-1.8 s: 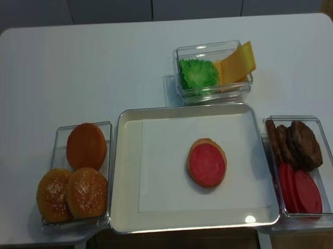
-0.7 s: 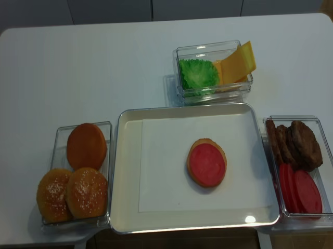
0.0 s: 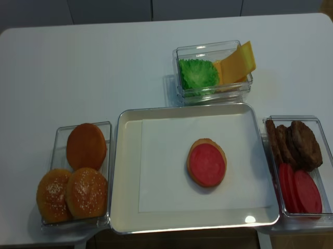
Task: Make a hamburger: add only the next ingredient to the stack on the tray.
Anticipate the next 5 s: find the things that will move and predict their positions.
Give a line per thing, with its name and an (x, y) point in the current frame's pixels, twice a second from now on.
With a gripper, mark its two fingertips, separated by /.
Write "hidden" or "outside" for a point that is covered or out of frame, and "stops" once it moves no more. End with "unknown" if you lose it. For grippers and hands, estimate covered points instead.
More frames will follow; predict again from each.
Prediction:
brown meat patty: (274, 142) (274, 142) (274, 142) (274, 142) (274, 142) (275, 143) (277, 142) (285, 122) hidden (225, 146) (224, 146)
black robot gripper: outside outside outside (272, 134)/(287, 132) (266, 139)/(281, 136) (268, 140)/(279, 137) (271, 140)/(280, 137) (281, 127)/(289, 124) (279, 127)/(287, 124) (227, 144)/(237, 142) (219, 145)/(229, 143)

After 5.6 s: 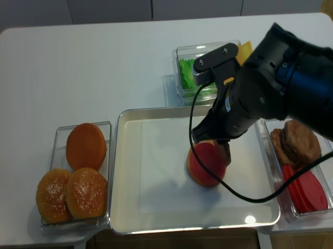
brown meat patty: (222, 146) (222, 145) (222, 144) (222, 143) (221, 144) (220, 145) (219, 146) (218, 147) (215, 149) (206, 157) (203, 162)
black robot gripper: (217, 144)/(227, 141) (217, 143)/(227, 140) (217, 143)/(227, 140) (217, 142)/(226, 139) (216, 142)/(226, 140) (215, 143)/(225, 140) (214, 143)/(224, 141) (212, 145)/(222, 141) (208, 148)/(217, 143) (203, 156)/(211, 151) (203, 159)/(217, 151)

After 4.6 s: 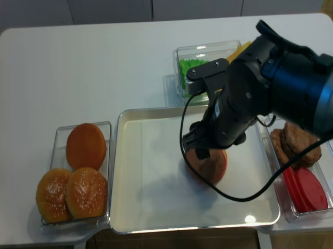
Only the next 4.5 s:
black robot gripper: (202, 158)/(209, 153) (204, 158)/(220, 150) (231, 143)/(246, 135) (288, 136)/(305, 132) (325, 205)/(330, 202) outside outside outside outside outside

